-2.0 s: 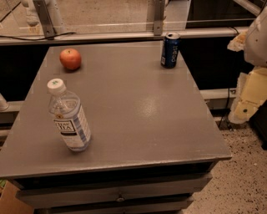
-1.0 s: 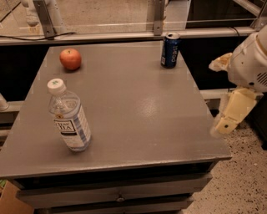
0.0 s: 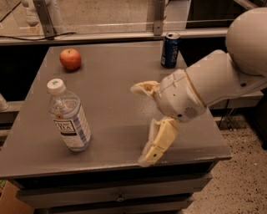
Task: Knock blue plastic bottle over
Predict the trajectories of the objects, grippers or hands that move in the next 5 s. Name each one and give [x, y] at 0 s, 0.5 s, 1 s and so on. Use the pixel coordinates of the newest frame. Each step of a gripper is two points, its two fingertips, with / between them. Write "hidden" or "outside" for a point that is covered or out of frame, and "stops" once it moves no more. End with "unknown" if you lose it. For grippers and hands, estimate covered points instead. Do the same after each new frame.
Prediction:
clear plastic bottle with blue and white label: [70, 117] [70, 117] [70, 117] [70, 117] [70, 117] [70, 117] [70, 117] [69, 115] [73, 112] [85, 89] [93, 57]
robot gripper with yellow fingers: [132, 89]/[143, 163] [127, 89]/[140, 165] [126, 90]/[138, 166] [113, 88]/[119, 161] [98, 82]/[95, 152] [88, 82]/[78, 152] [81, 84]/[64, 151] [67, 95]/[53, 136] [67, 100]/[56, 124] [78, 79]/[68, 104] [84, 47]/[78, 74]

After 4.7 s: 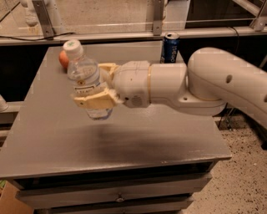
clear plastic bottle with blue and white label: [88, 82] [96, 45] [101, 46] [105, 64] [108, 83] [131, 90] [140, 99] [142, 105] [139, 106] [137, 107] [135, 110]
robot gripper with yellow fingers: [82, 72]/[73, 97] [85, 34]/[81, 62] [91, 36]/[90, 62] [100, 58]/[100, 81] [108, 80]/[109, 99] [131, 86]/[131, 106] [140, 95]/[139, 115] [141, 101]/[140, 122] [139, 102]/[138, 122] [136, 103]/[135, 124] [133, 93]/[137, 133]

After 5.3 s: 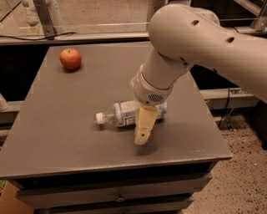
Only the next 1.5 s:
robot gripper with yellow fingers: [132, 84]/[140, 143] [150, 76]/[150, 138] [187, 63]/[176, 126] [214, 53]/[196, 117]

